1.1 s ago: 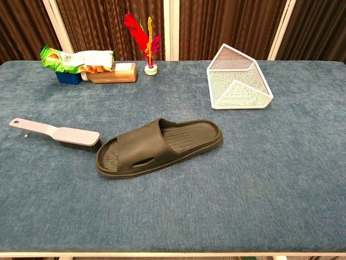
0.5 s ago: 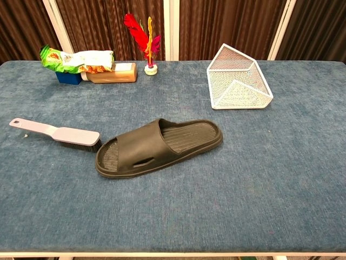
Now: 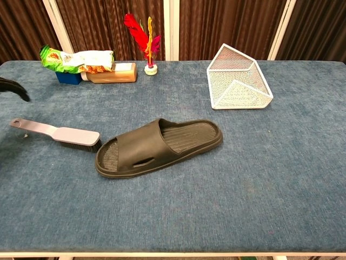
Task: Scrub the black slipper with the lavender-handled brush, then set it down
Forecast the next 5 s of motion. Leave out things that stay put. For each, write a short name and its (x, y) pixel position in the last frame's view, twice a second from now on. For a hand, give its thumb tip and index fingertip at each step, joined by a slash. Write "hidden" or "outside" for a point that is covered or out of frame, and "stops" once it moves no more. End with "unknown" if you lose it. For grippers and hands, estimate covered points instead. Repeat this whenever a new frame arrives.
lavender-handled brush: (61, 135) (61, 135) (61, 135) (62, 135) (63, 136) (65, 134) (71, 125) (78, 113) (84, 107) (103, 118) (115, 136)
left robot hand: (0, 135)/(29, 101) (21, 145)/(45, 120) (26, 149)/(44, 124) (28, 152)/(45, 127) (29, 154)/(44, 132) (37, 146)/(37, 136) (44, 130)/(42, 128) (49, 119)/(50, 116) (51, 119)/(56, 116) (68, 129)/(74, 126) (81, 144)/(87, 139)
right robot hand: outside outside outside outside outside outside outside outside (286, 142)/(240, 92) (222, 145)/(181, 110) (217, 146)/(181, 122)

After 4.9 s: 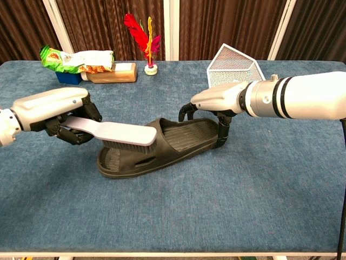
lavender-handled brush: (112, 133) (117, 140) (113, 140) (109, 145) (111, 129) (114, 129) (116, 125) (100, 105) (96, 122) (102, 115) (102, 114)
left robot hand: (79, 142)/(84, 138) (88, 143)/(92, 138) (88, 138)/(92, 133) (84, 142)/(88, 136) (85, 129)/(89, 123) (87, 129)/(91, 123) (89, 124)/(93, 118) (74, 106)/(76, 100) (71, 115)/(73, 105) (51, 115)/(65, 66) outside
right robot hand: (217, 146)/(181, 121) (217, 147)/(182, 123) (218, 148)/(182, 125) (218, 149)/(182, 125) (217, 150)/(181, 126) (216, 149)/(181, 126) (216, 150)/(181, 126) (220, 150)/(183, 127) (227, 123)/(186, 87) (305, 88)/(265, 37) outside

